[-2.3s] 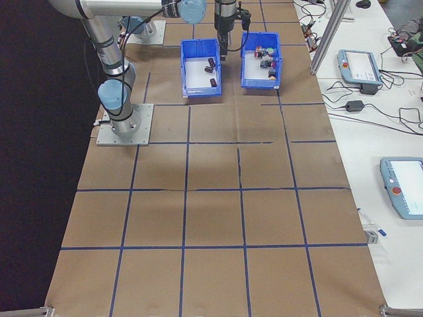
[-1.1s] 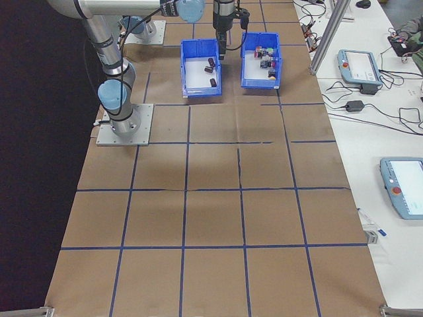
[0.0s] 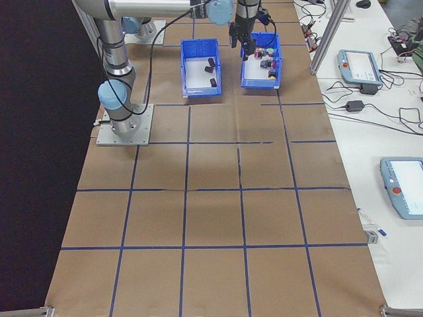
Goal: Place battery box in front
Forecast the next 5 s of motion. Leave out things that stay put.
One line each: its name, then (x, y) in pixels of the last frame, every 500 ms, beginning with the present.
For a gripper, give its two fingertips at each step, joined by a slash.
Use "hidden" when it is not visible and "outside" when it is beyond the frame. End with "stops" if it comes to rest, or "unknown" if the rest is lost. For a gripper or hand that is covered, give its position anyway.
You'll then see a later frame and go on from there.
blue bin with dark batteries: (201, 67) (201, 67) (201, 67) (201, 67) (201, 67) (200, 62) (199, 54) (198, 46) (206, 37) (215, 28) (240, 29)
blue bin with coloured push buttons: (261, 60) (261, 60) (261, 60) (261, 60) (261, 60) (263, 59) (266, 58) (269, 56) (277, 68) (285, 80) (274, 96)
right gripper: (233, 48)/(246, 59) (243, 38)/(260, 44) (249, 33)/(268, 35) (243, 38)/(262, 40) (238, 44)/(256, 45) (240, 46)/(254, 47) (244, 47)/(253, 48) (248, 48)/(252, 49) (254, 59)/(258, 59) (261, 71)/(265, 71) (249, 86)/(253, 86)
left gripper: outside outside (178, 45)/(194, 46) (178, 54)/(192, 55) (178, 63)/(191, 64) (178, 58)/(188, 59) (178, 49)/(185, 49) (178, 39)/(183, 39) (187, 28)/(191, 28) (197, 17)/(201, 17) (220, 21)/(224, 21)

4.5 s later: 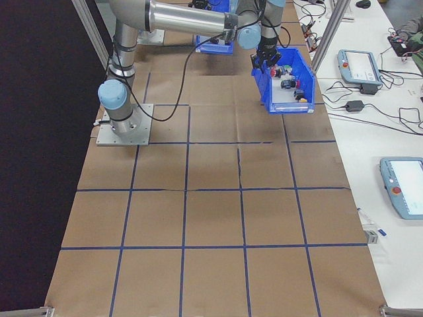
blue bin with dark batteries: (215, 28) (241, 29) (262, 35) (272, 49) (272, 54) (271, 57) (270, 59) stops
blue bin with coloured push buttons: (286, 81) (273, 97) (262, 109) (252, 114) (239, 112) (225, 110) (217, 102) (213, 91) (209, 79) (209, 72) (209, 68)
right gripper: (262, 71)/(266, 71) (248, 87)/(252, 87) (236, 100)/(239, 100) (225, 106)/(229, 106) (213, 104)/(217, 104) (200, 101)/(204, 101) (193, 93)/(197, 93) (189, 82)/(193, 82) (186, 71)/(190, 71) (187, 64)/(191, 64) (187, 60)/(193, 60)
left gripper: (198, 17)/(202, 17) (221, 21)/(225, 21) (241, 29)/(245, 29) (251, 44)/(255, 44) (251, 49)/(255, 49) (250, 52)/(254, 52) (248, 52)/(255, 52) (245, 48)/(258, 49) (243, 44)/(260, 45) (234, 23)/(242, 22) (229, 10)/(231, 8)

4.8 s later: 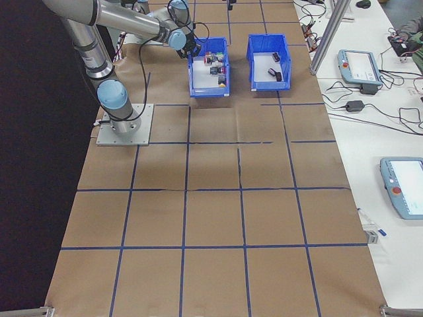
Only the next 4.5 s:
right gripper: (188, 59)/(192, 59) (186, 60)/(195, 60) (185, 62)/(198, 60) (188, 61)/(204, 59) (196, 58)/(213, 57) (210, 61)/(220, 57) (225, 65)/(226, 57) (227, 64)/(229, 56) (230, 63)/(231, 55) (232, 62)/(233, 54)

